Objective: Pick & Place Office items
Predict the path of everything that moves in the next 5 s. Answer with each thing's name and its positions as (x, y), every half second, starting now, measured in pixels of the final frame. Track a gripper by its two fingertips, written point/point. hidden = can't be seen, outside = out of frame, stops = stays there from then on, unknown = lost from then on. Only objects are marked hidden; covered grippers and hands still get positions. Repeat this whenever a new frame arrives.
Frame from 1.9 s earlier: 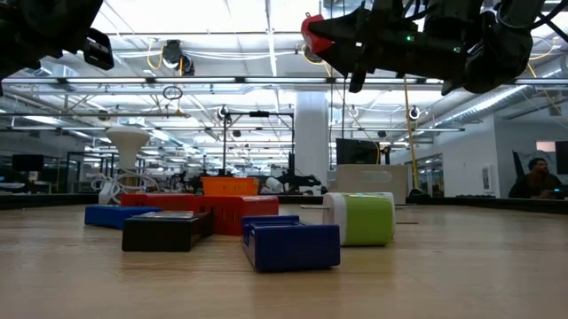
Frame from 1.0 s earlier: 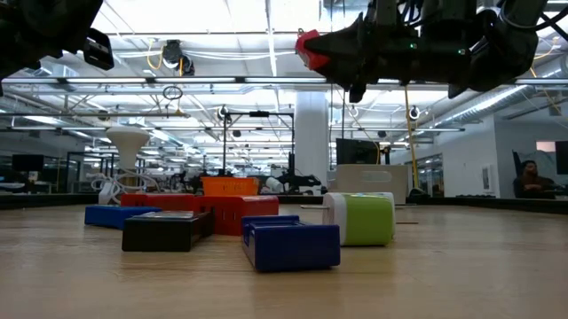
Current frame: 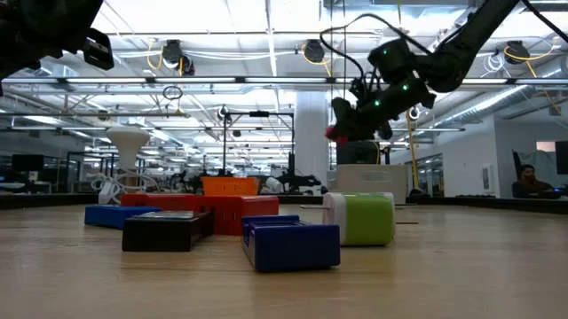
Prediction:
red plug adapter: (338, 135) (363, 155) (373, 175) (374, 180) hidden hidden hidden hidden hidden hidden hidden
green and white charger: (358, 219) (358, 219) (358, 219) (358, 219) (358, 219) (358, 219) (358, 219) (358, 219) (358, 219) (367, 219) (378, 220)
robot's right gripper: (338, 132)/(347, 134) (360, 150)/(370, 152) (365, 166)/(375, 167) (361, 165)/(372, 166) (324, 111)/(332, 119) outside/(309, 14) outside outside (351, 17)/(344, 45) (367, 142)/(353, 153) (395, 152)/(363, 161)

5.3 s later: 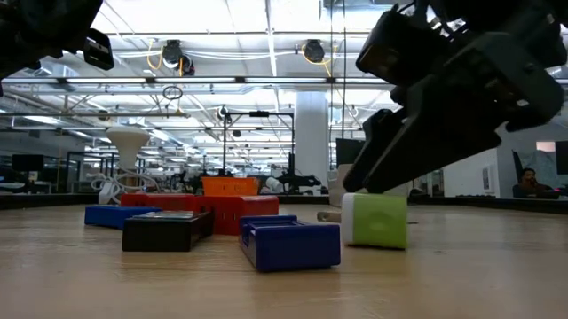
green and white charger: (373, 221) (374, 221) (376, 221) (378, 222) (379, 222) (381, 222) stops
robot's right gripper: (369, 152)/(352, 162) (390, 146)/(368, 160) (379, 185)/(364, 186) (362, 178)/(352, 182) (364, 178)/(353, 182) (369, 179)/(355, 184) (376, 180)/(359, 188) (376, 181)/(358, 187) (371, 182)/(356, 186) (380, 193)/(364, 193) (379, 191)/(362, 192)

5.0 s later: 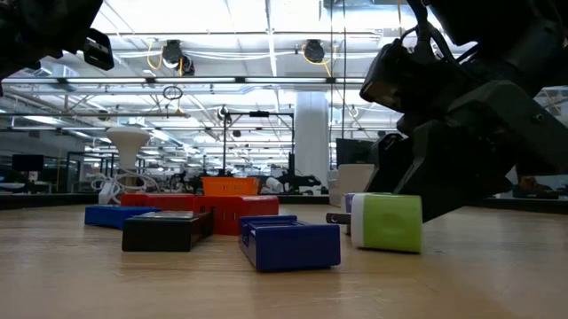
purple and white charger: (367, 214) (367, 214) (365, 214) (362, 207) (344, 159) (314, 77) (287, 51) (283, 89) (296, 114) (315, 134) (337, 156)
robot's right gripper: (379, 191)/(362, 192) (377, 190)/(362, 191) (374, 190)/(363, 190) (372, 188)/(362, 188) (343, 124)/(337, 132) (311, 11)/(309, 33) (285, 42)/(289, 58) (284, 86)/(291, 95) (297, 107)/(304, 114) (314, 129)/(323, 133) (341, 154)/(350, 155)

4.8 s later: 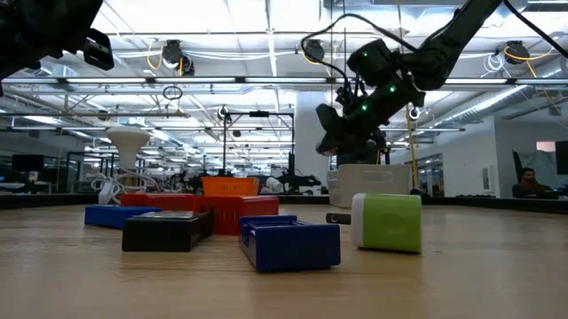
purple and white charger: (328, 147) (349, 168) hidden hidden hidden hidden hidden hidden hidden hidden hidden
robot's right gripper: (329, 144)/(338, 146) (350, 158)/(359, 160) (351, 158)/(360, 160) (351, 158)/(360, 160) (348, 158)/(363, 160) (338, 157)/(351, 160) (313, 141)/(324, 146) (295, 117)/(303, 126) (311, 52)/(308, 76) outside/(366, 5) outside

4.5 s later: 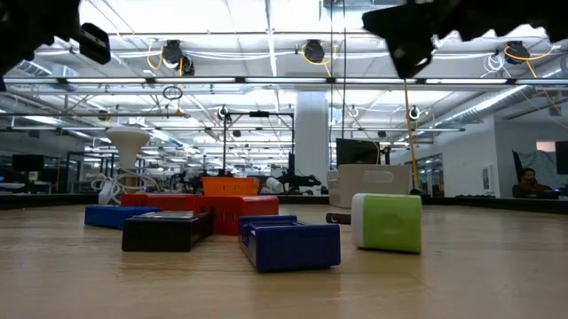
red plug adapter: (160, 208) (160, 208) (160, 208) (160, 208) (160, 208) (174, 208) (185, 208) (186, 208) (189, 208) stops
robot's left gripper: outside outside (122, 5)/outside outside (135, 138)/(137, 121) (143, 204)/(151, 200) (145, 207)/(156, 203) (153, 204)/(178, 186) (184, 173)/(210, 161) (178, 223)/(205, 225) (192, 220)/(209, 226)
robot's right gripper: outside/(366, 5) outside outside/(459, 17) outside/(453, 24) outside/(453, 25) outside/(453, 25) outside/(453, 25) outside/(453, 25) outside/(450, 30) stops

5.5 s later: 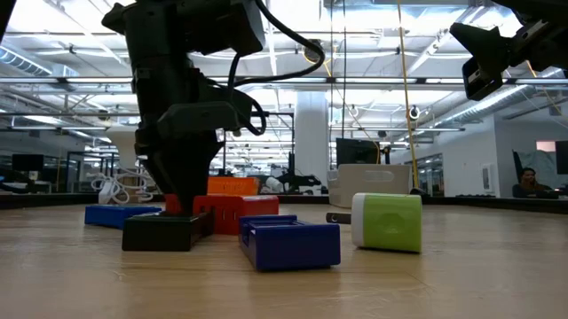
red plug adapter: (195, 208) (246, 46) hidden hidden hidden (382, 7) (353, 34) (327, 15) (307, 0) stops
robot's left gripper: (196, 219)/(208, 223) (248, 64)/(257, 43) outside outside outside (392, 36)/outside (345, 30)/(353, 4) (316, 13)/outside (319, 1)/outside outside outside
robot's right gripper: (476, 0)/(450, 31) (476, 0)/(450, 31) (476, 0)/(450, 31) (476, 3)/(450, 33) (476, 4)/(450, 34) outside/(435, 30) (405, 40)/(389, 67) outside/(325, 27) outside outside outside

